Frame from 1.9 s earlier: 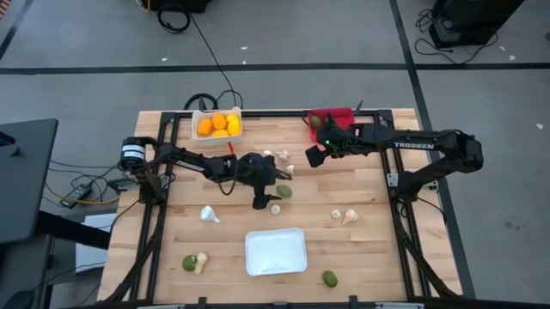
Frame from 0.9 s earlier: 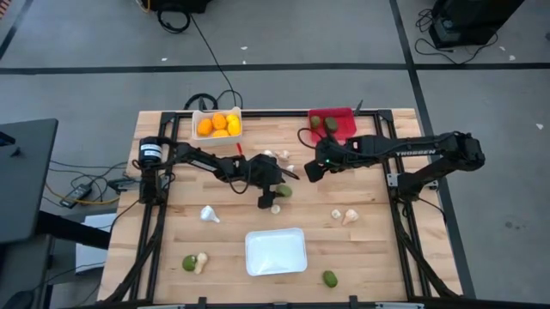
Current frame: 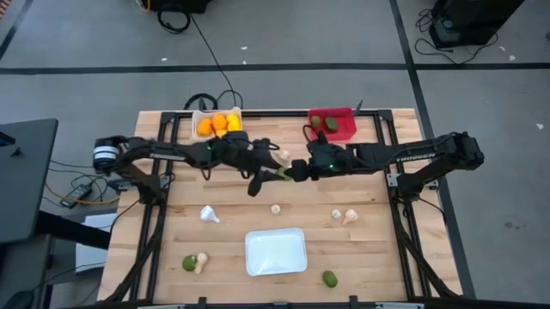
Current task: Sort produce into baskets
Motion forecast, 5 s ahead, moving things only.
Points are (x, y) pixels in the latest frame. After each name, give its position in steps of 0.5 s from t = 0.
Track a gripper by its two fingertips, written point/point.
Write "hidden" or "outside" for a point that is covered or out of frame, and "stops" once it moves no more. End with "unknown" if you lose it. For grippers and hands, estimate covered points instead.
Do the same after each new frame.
green avocado: (284, 173) (283, 172) (290, 172) hidden (345, 128) hidden hidden (344, 126) stops
robot's left gripper: (285, 170)/(284, 178) (283, 167)/(282, 175) (278, 161)/(278, 170) (260, 156)/(263, 164) (249, 157)/(253, 164) (244, 158)/(249, 165) (226, 180)/(230, 187) (206, 226)/(208, 235) (190, 251)/(191, 262) (191, 260)/(191, 275) (191, 257)/(192, 271)
robot's right gripper: (284, 174)/(295, 173) (280, 171)/(287, 172) (290, 170)/(296, 169) (320, 128)/(327, 127) (333, 118)/(343, 116) (314, 119)/(326, 116) (299, 145)/(310, 140) (294, 167)/(306, 162) (291, 187)/(303, 180) (291, 195)/(303, 188) (291, 196)/(303, 189)

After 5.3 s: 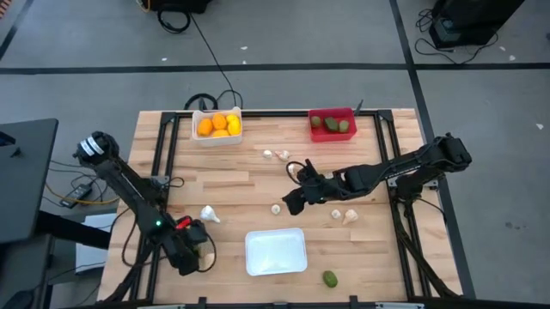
green avocado: (194, 257) (225, 222) (249, 189) (257, 173) (260, 168) (267, 161) (289, 152) hidden (321, 130) hidden hidden
robot's left gripper: (199, 247)/(200, 257) (232, 214)/(233, 226) (255, 183)/(257, 196) (266, 167)/(267, 180) (266, 163)/(268, 177) (263, 156)/(268, 174) (253, 144)/(263, 160) (249, 139)/(260, 152) (247, 137)/(258, 149) (252, 151)/(261, 163) (277, 181)/(281, 196)
robot's right gripper: (283, 199)/(293, 192) (269, 202)/(275, 197) (263, 193)/(267, 190) (257, 176)/(261, 174) (257, 170)/(261, 169) (263, 162)/(266, 161) (292, 149)/(298, 147) (322, 125)/(330, 123) (324, 127)/(335, 124) (313, 137)/(323, 131) (306, 168)/(315, 162)

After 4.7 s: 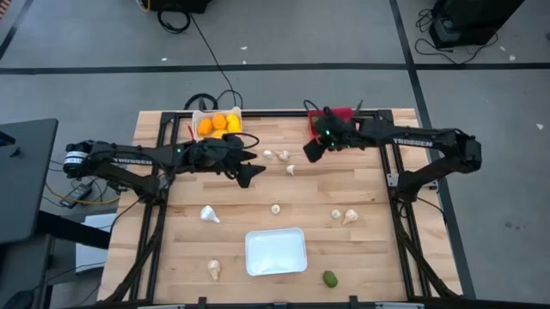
green avocado: (330, 279) (330, 279) (330, 279) (330, 279) (330, 279) (330, 279) (330, 279) (330, 279) (331, 275) (332, 250) (326, 212)
robot's left gripper: (258, 156)/(266, 168) (282, 204)/(284, 221) (297, 218)/(301, 236) (322, 244)/(320, 268) (332, 259)/(327, 281) (335, 259)/(330, 281) (321, 233)/(324, 253) (296, 215)/(305, 232) (273, 209)/(282, 224) (298, 221)/(304, 237) (293, 191)/(298, 208)
robot's right gripper: (308, 146)/(318, 140) (311, 192)/(319, 185) (338, 236)/(344, 225) (361, 258)/(365, 244) (367, 261)/(370, 247) (370, 267)/(374, 253) (340, 281)/(346, 268) (327, 285)/(335, 268) (328, 283)/(333, 275) (329, 256)/(333, 248) (319, 216)/(324, 208)

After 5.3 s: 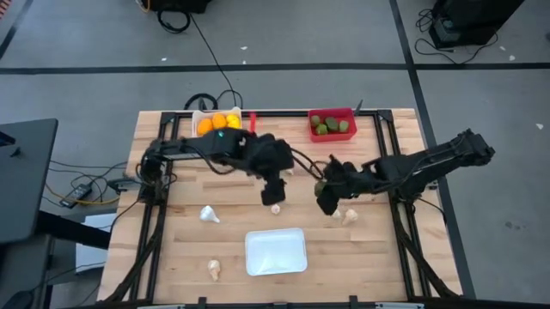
green avocado: (321, 188) hidden hidden hidden hidden (340, 129) hidden hidden hidden hidden hidden
robot's left gripper: (281, 166)/(284, 182) (265, 158)/(270, 173) (247, 168)/(251, 180) (239, 172)/(243, 183) (240, 163)/(246, 172) (238, 161)/(245, 170) (234, 176)/(239, 185) (237, 163)/(243, 172) stops
robot's right gripper: (316, 194)/(321, 188) (317, 176)/(322, 171) (309, 157)/(315, 153) (322, 138)/(330, 136) (326, 130)/(333, 129) (330, 125)/(343, 122) (306, 136)/(318, 128) (287, 157)/(296, 148) (283, 158)/(289, 148) (284, 160)/(286, 154) (280, 159)/(280, 159)

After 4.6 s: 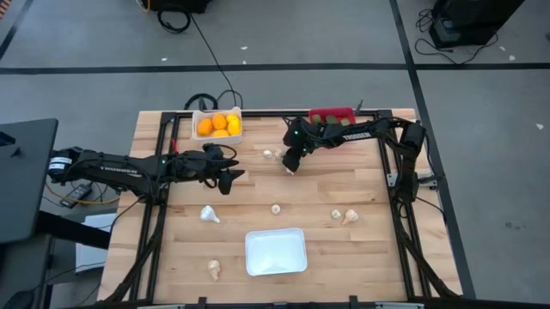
beige garlic bulb: (280, 154) (282, 153) (284, 152) (284, 154) (284, 155) (285, 157) (284, 157) (282, 157) (282, 158) (278, 170) (263, 215)
robot's left gripper: (239, 163)/(245, 172) (238, 161)/(244, 170) (246, 157)/(250, 166) (262, 148)/(265, 165) (280, 146)/(282, 168) (282, 150)/(283, 167) (281, 148)/(283, 164) (281, 147)/(283, 167) (286, 151)/(286, 167) (284, 164)/(283, 172) (261, 217)/(258, 224)
robot's right gripper: (283, 159)/(286, 155) (279, 158)/(279, 157) (285, 147)/(285, 147) (284, 154)/(284, 154) (284, 152)/(284, 152) (284, 150)/(284, 150) (283, 150)/(283, 150) (282, 149)/(282, 149) (282, 150)/(282, 150) (281, 149)/(281, 147) (294, 178)/(298, 173)

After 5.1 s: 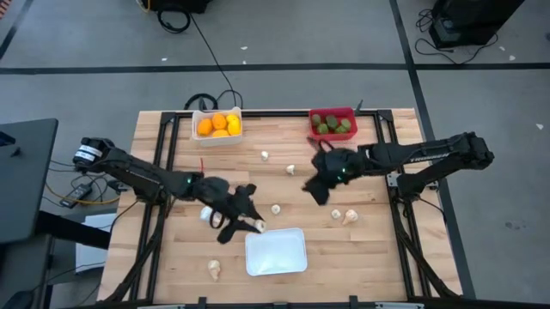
beige garlic bulb: (260, 226) (267, 242) (285, 254) stops
beige garlic bulb: (350, 216) hidden hidden hidden hidden (298, 197) (295, 201) (290, 210) (278, 230) (265, 250) (257, 259)
robot's left gripper: (264, 223)/(260, 231) (271, 234)/(270, 247) (277, 233)/(280, 246) (283, 227)/(286, 238) (289, 222)/(291, 234) (296, 195)/(301, 211) (298, 193)/(301, 210) (298, 203)/(298, 207) (278, 240)/(275, 249) (274, 237)/(271, 250) (279, 226)/(281, 239)
robot's right gripper: (301, 189)/(304, 183) (337, 204)/(342, 196) (350, 218)/(356, 208) (346, 224)/(350, 217) (325, 220)/(326, 218) (304, 199)/(304, 197) (300, 200)/(300, 197) (301, 199)/(303, 190) (330, 211)/(336, 205) (333, 216)/(341, 209) (334, 215)/(337, 212)

